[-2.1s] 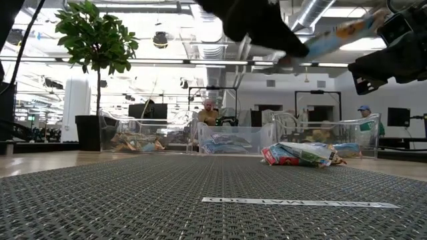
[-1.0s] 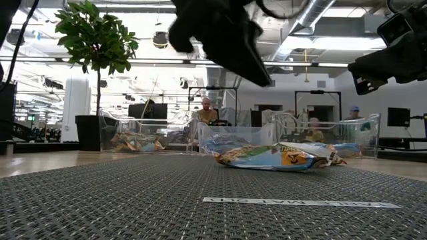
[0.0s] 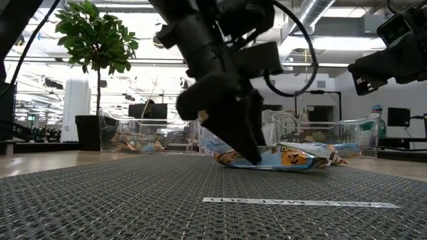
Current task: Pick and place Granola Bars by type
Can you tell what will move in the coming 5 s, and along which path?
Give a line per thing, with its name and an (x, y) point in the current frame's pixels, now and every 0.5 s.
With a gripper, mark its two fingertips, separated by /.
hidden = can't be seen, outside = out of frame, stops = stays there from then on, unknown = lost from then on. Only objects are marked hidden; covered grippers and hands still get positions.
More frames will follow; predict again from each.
blue and orange granola bar: (270, 158) (270, 158) (270, 159) (285, 122) (288, 58) (273, 51) (255, 47) (228, 55) (201, 63) (176, 76) (162, 107)
robot's left gripper: (268, 153)/(261, 160) (264, 161)/(260, 165) (260, 168)/(260, 169) (278, 135)/(277, 135) (289, 51)/(289, 51) (278, 29)/(278, 29) (255, 56)/(255, 56) (217, 68)/(217, 69) (182, 68)/(182, 69) (175, 78)/(176, 78) (160, 110)/(161, 110)

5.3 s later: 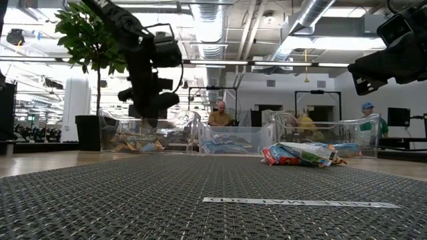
blue and orange granola bar: (153, 126) (152, 135) (151, 142) (152, 144) stops
robot's left gripper: (154, 126)/(155, 126) (151, 134)/(152, 135) (152, 133)/(156, 134) (165, 126)/(170, 127) (189, 94)/(192, 96) (203, 81)/(198, 84) (200, 80)/(190, 85) (236, 91)/(228, 98) (275, 103)/(266, 111) (288, 124)/(278, 134) (288, 143)/(277, 154)

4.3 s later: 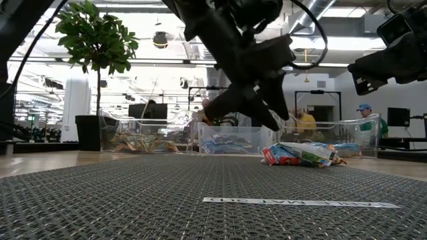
blue, white and green granola bar: (306, 153) (304, 152) (301, 150) (299, 145) (291, 145) (264, 149) (250, 151) (249, 151) (247, 151) (245, 151) (241, 151)
robot's left gripper: (287, 118)/(278, 127) (288, 140)/(277, 150) (289, 152)/(278, 162) (285, 156)/(282, 158) (276, 151)/(276, 151) (251, 152)/(251, 152) (238, 156)/(237, 156) (239, 152)/(237, 156) (261, 126)/(260, 131) (259, 147)/(259, 153) (253, 153)/(254, 157)

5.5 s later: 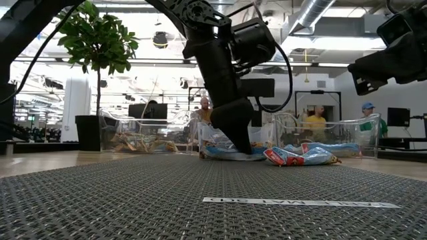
blue, white and green granola bar: (237, 151) (241, 143) (246, 96) (244, 68) (220, 70) (183, 78) (153, 88) (148, 111) (145, 128) (144, 134) (143, 138)
robot's left gripper: (249, 156)/(249, 157) (254, 146)/(255, 146) (264, 96)/(265, 96) (257, 61)/(257, 61) (238, 79)/(238, 79) (193, 89)/(194, 89) (159, 88)/(160, 89) (152, 109)/(153, 110) (150, 130)/(151, 130) (152, 133)/(154, 134) (152, 132)/(158, 134)

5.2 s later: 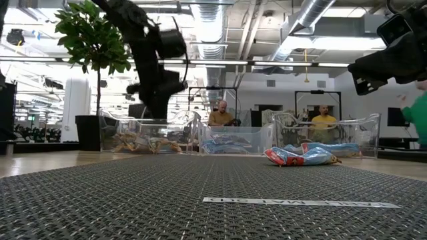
robot's left gripper: (158, 121)/(164, 122) (175, 67)/(176, 65) (160, 85)/(154, 83) (122, 105)/(114, 103) (120, 85)/(113, 84) (115, 70)/(109, 69) (113, 57)/(107, 55) stops
robot's right gripper: (357, 65)/(351, 69) (357, 65)/(351, 69) (357, 65)/(351, 69) (357, 65)/(351, 69) (357, 65)/(351, 69) (357, 65)/(351, 69) (357, 65)/(351, 69) (357, 65)/(351, 69) (357, 65)/(351, 69) (351, 44)/(346, 50) (326, 57)/(320, 60)

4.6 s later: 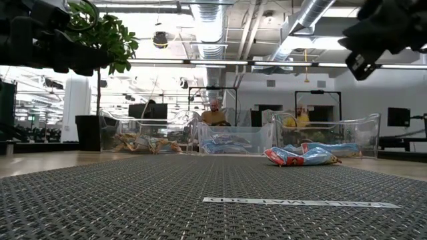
blue and red granola bar: (302, 157) (302, 157) (302, 157) (302, 157) (302, 157) (301, 156) (283, 122) (269, 69) (272, 32) (286, 59) (303, 80)
robot's right gripper: (346, 38)/(342, 44) (318, 66)/(313, 68) (309, 106)/(295, 103) (327, 141)/(308, 138) (329, 158)/(310, 155) (321, 157)/(315, 156) (312, 142)/(308, 142) (282, 75)/(280, 76) (279, 35)/(277, 37) (274, 62)/(275, 63) (305, 85)/(307, 84)

